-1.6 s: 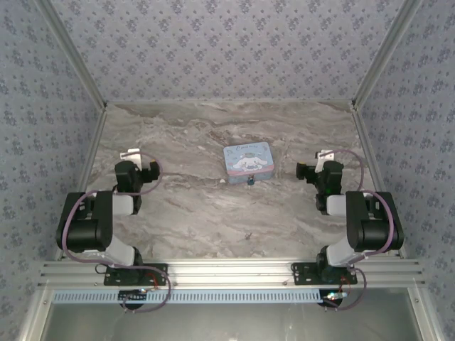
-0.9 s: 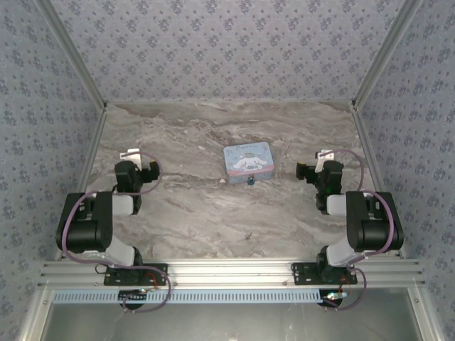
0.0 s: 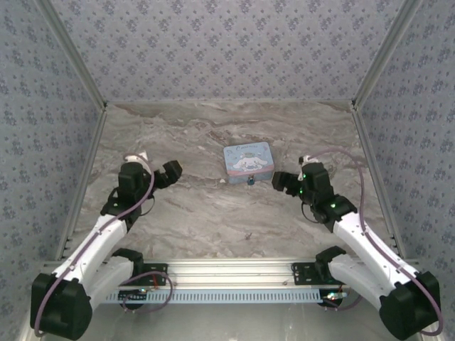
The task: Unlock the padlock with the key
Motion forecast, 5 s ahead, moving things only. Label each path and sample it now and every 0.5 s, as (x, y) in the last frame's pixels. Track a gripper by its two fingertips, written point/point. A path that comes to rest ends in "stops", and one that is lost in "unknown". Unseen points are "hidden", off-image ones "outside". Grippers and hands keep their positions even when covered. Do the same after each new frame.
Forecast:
small silver key: (248, 236) (248, 236) (248, 236) hidden hidden hidden hidden (259, 180) (258, 181) (256, 183) (255, 185)
robot's left gripper: (159, 172)/(178, 164) (175, 182)/(193, 175) (175, 182)/(194, 175) (175, 182)/(194, 175) (175, 182)/(194, 175) (175, 183)/(194, 176) (175, 183)/(194, 176) (212, 173)/(222, 179) (245, 180)/(249, 187) (253, 181)/(255, 185) (255, 186)/(255, 186)
robot's right gripper: (277, 175)/(298, 179) (255, 218)/(273, 219) (243, 227)/(257, 226) (247, 235)/(256, 235) (247, 238)/(253, 237) (249, 237)/(250, 237) (253, 226)/(254, 226) (264, 182)/(264, 182) (259, 175)/(260, 175) (255, 178)/(255, 178) (255, 177)/(255, 177)

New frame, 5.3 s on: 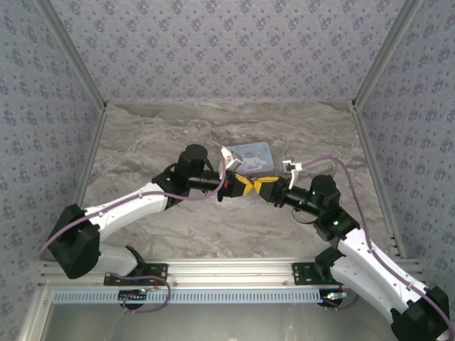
robot's left gripper: (252, 187)/(252, 187) (239, 193)/(239, 193) (232, 196)/(232, 196) stops
robot's right gripper: (255, 183)/(258, 181) (257, 205)/(268, 183) (256, 220)/(259, 190) (245, 218)/(249, 192) (238, 218)/(238, 195) (236, 214)/(235, 196) (238, 214)/(237, 196) (237, 216)/(236, 198) (237, 217)/(237, 198) (240, 215)/(241, 199) (238, 209)/(239, 198)

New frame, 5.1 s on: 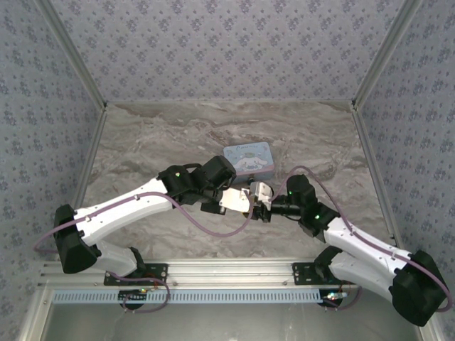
blue cartoon tin box: (249, 163) (249, 163) (249, 163) (249, 163) (249, 163) (249, 163) (249, 163) (249, 163) (249, 163) (244, 164) (232, 165)
small blue padlock: (251, 181) (251, 181) (251, 181) (251, 181) (251, 181) (251, 181) (251, 181) (251, 181) (251, 181) (243, 182) (227, 183)
small silver key: hidden hidden hidden hidden hidden (251, 178) (273, 171) (274, 178) (273, 180) (273, 182) (273, 183)
robot's left gripper: (229, 198)/(229, 198) (229, 198)/(229, 198) (229, 198)/(229, 198) (229, 198)/(229, 198) (229, 192)/(228, 197) (210, 162)/(220, 182) (194, 160)/(211, 159) (212, 164)/(228, 158) (220, 173)/(235, 167) (211, 175)/(225, 170) (192, 172)/(206, 166)
robot's right gripper: (237, 208)/(239, 198) (236, 205)/(238, 197) (236, 202)/(237, 194) (236, 201)/(237, 196) (239, 195)/(239, 194) (255, 179)/(255, 178) (275, 173)/(275, 173) (277, 180)/(277, 180) stops

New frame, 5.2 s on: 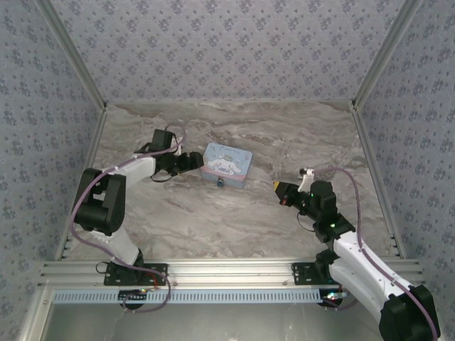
small silver key: (272, 184) (263, 180) (254, 175) (245, 169) (235, 163) (233, 165) stops
robot's left gripper: (188, 169)/(202, 164) (193, 173)/(207, 174) (212, 185)/(224, 188) (214, 188)/(225, 191) (216, 187)/(226, 190) (215, 184)/(226, 188) (219, 183)/(226, 186) (223, 185)/(229, 188) (223, 184)/(230, 186) (223, 182)/(228, 182) (223, 182)/(227, 182)
robot's right gripper: (275, 184)/(276, 184) (265, 182)/(266, 182) (245, 164)/(245, 164) (239, 163)/(239, 163) (237, 164)/(238, 164) (235, 165)/(236, 165) stops

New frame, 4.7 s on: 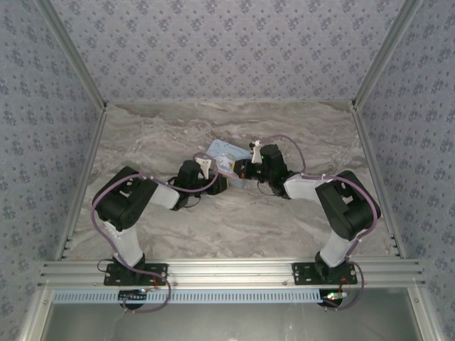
small silver key: (231, 166) (233, 167) (242, 187) (243, 192) (241, 190) (239, 187) (238, 186) (239, 185) (238, 183) (239, 182) (240, 180)
robot's left gripper: (223, 182)/(228, 182) (223, 182)/(227, 182) (229, 183)/(231, 182) (231, 182)/(233, 181) (232, 182)/(234, 180) (231, 183)/(233, 181) (230, 183)/(232, 181) (232, 181)/(234, 179) (232, 181)/(233, 178) (231, 179)/(233, 177) (237, 179)/(238, 178)
robot's right gripper: (233, 166)/(233, 166) (233, 165)/(234, 165) (245, 188)/(245, 188) (244, 194)/(245, 194) (244, 191)/(245, 191) (240, 187)/(240, 187) (239, 187)/(239, 186) (241, 185)/(241, 185) (241, 184)/(241, 183) (241, 182)/(241, 182) (245, 179)/(245, 179)

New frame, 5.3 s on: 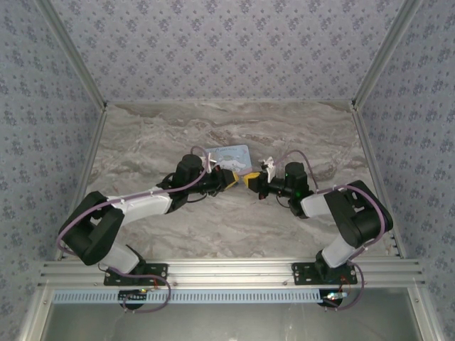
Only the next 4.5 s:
blue cartoon tin box: (228, 164) (228, 165) (227, 166) (227, 166) (227, 166) (227, 166) (227, 166) (227, 170) (225, 178) (219, 184)
small blue padlock: hidden hidden (232, 183) (231, 183) (231, 184) (230, 184) (230, 184) (226, 189) (220, 197) (210, 202)
small silver key: (242, 178) (247, 176) (257, 176) (264, 177) (268, 178) (273, 178) (281, 180) (285, 180) (286, 180) (279, 180)
robot's left gripper: (237, 179)/(238, 178) (225, 180)/(229, 176) (191, 177)/(209, 168) (195, 174)/(214, 168) (201, 169)/(219, 165) (236, 161)/(253, 162) (249, 165)/(266, 167) (249, 168)/(266, 172) (242, 183)/(259, 187) (231, 192)/(248, 196)
robot's right gripper: (244, 178)/(244, 178) (246, 177)/(246, 177) (260, 176)/(260, 176) (262, 180)/(262, 180) (263, 182)/(263, 182) (273, 181)/(273, 181) (283, 182)/(284, 182) stops

